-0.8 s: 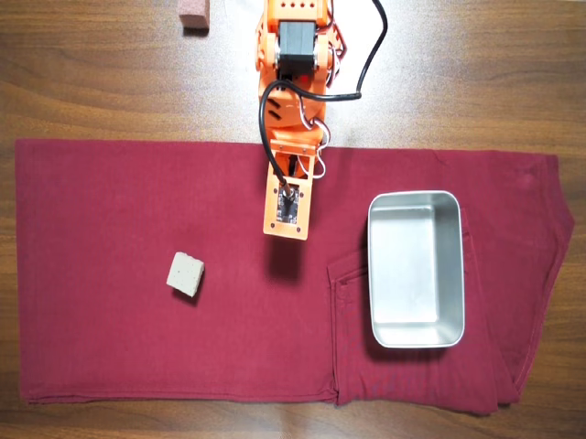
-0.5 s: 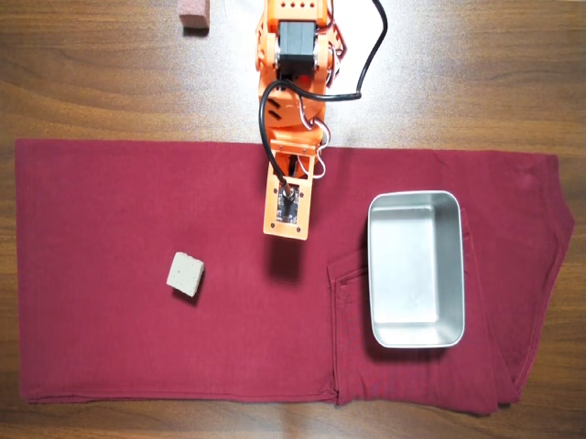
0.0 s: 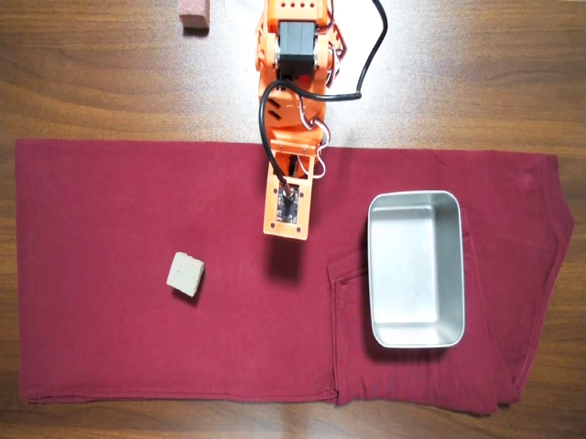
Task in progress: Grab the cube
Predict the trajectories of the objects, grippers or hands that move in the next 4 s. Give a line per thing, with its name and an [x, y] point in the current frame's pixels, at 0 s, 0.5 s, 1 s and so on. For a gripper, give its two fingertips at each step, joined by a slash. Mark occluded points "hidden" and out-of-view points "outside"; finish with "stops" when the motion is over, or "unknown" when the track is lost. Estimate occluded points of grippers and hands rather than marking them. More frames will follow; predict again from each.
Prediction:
beige cube: [186, 273] [186, 273] [186, 273] hidden hidden hidden hidden hidden [396, 310]
orange robot gripper: [287, 205]/[295, 206] [273, 216]/[281, 218] [183, 232]/[216, 263] [204, 251]/[244, 283] [298, 273]/[334, 286] [367, 286]/[399, 284] [336, 263]/[359, 262] [304, 239]/[319, 239] [279, 220]/[287, 221]

